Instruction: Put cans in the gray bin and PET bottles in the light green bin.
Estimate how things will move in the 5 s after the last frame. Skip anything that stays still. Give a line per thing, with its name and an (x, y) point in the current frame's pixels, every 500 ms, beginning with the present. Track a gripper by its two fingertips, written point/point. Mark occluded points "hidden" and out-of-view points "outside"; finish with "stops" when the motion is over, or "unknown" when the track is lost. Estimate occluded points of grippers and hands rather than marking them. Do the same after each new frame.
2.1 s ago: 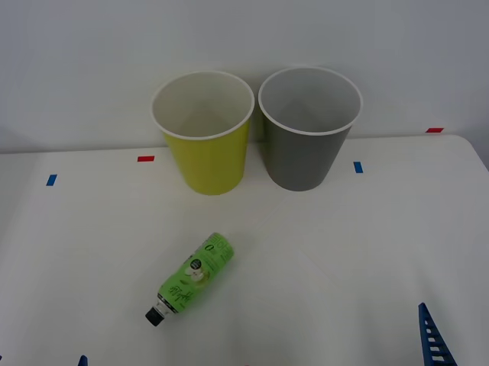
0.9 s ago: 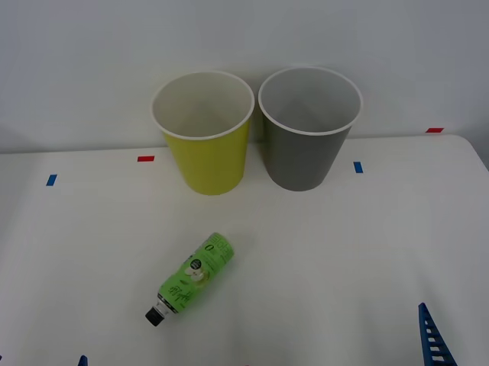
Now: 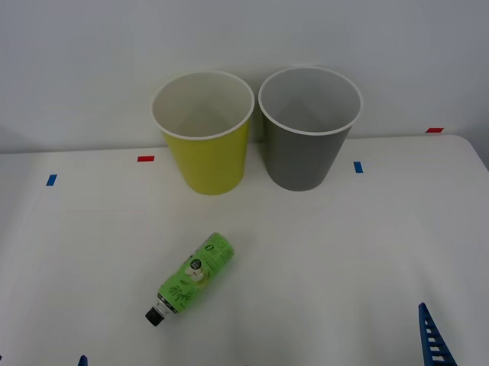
robot's left gripper: (80, 360)/(1, 358) (80, 360)/(1, 358) (80, 360)/(1, 358) (80, 361)/(2, 358) outside (82, 354)/(15, 341) (104, 325)/(46, 304) (115, 297)/(63, 268) (125, 277)/(77, 251) (128, 265)/(81, 240) (132, 266)/(89, 240)

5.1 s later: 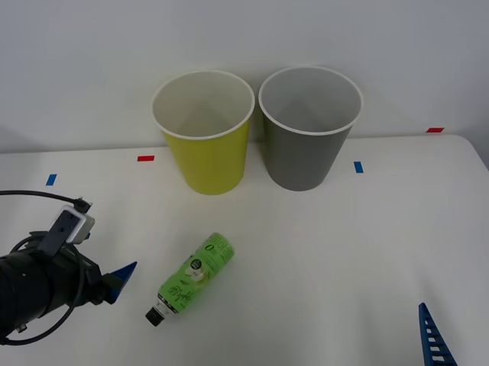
robot's left gripper: (133, 265)/(90, 238) (145, 273)/(107, 239) (170, 275)/(131, 241) (186, 269)/(147, 237) (201, 270)/(162, 240) (213, 265)/(173, 236) (221, 260)/(181, 231) (226, 271)/(186, 239) (235, 271)/(195, 241) (233, 276)/(194, 244) (231, 279)/(193, 250)

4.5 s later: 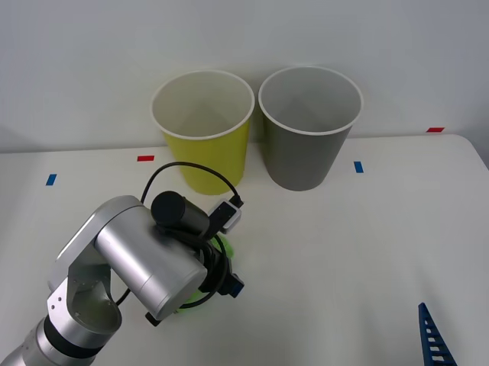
green-labeled PET bottle: (192, 278) (192, 278) (192, 278) (192, 278) (192, 278) (192, 278) (193, 275) (194, 272) (194, 263) (191, 250) (189, 236)
robot's left gripper: (233, 276)/(194, 244) (231, 279)/(192, 250) (231, 275)/(193, 247) (230, 277)/(193, 249) (232, 279)/(196, 250) (227, 277)/(192, 248) (225, 274)/(194, 249) (215, 261)/(208, 255) (222, 254)/(216, 249) (220, 235)/(214, 229) (211, 216)/(204, 211)

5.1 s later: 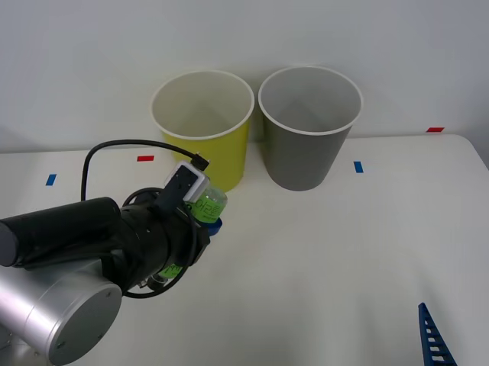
green-labeled PET bottle: (189, 234) (161, 189) (133, 143) (121, 97) (141, 48) (162, 20) (188, 19) (206, 21) (212, 50) (215, 134) (210, 141)
robot's left gripper: (210, 211)/(203, 206) (183, 170)/(175, 165) (148, 127)/(139, 123) (133, 56)/(122, 52) outside outside outside outside outside outside (245, 1)/outside

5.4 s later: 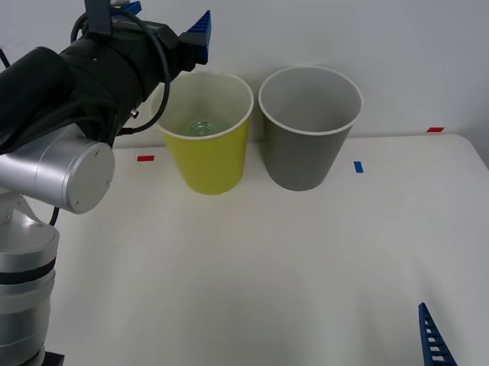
green-labeled PET bottle: (206, 147) (209, 147) (215, 146) (217, 144) (217, 145) (214, 146) (211, 147) (210, 147) (213, 146) stops
robot's left gripper: (210, 16)/(147, 7) (148, 62)/(83, 56) (99, 103)/(33, 99) (77, 144)/(11, 143) (66, 197)/outside (70, 247)/(4, 247) (72, 302)/(5, 302) (69, 336)/outside stops

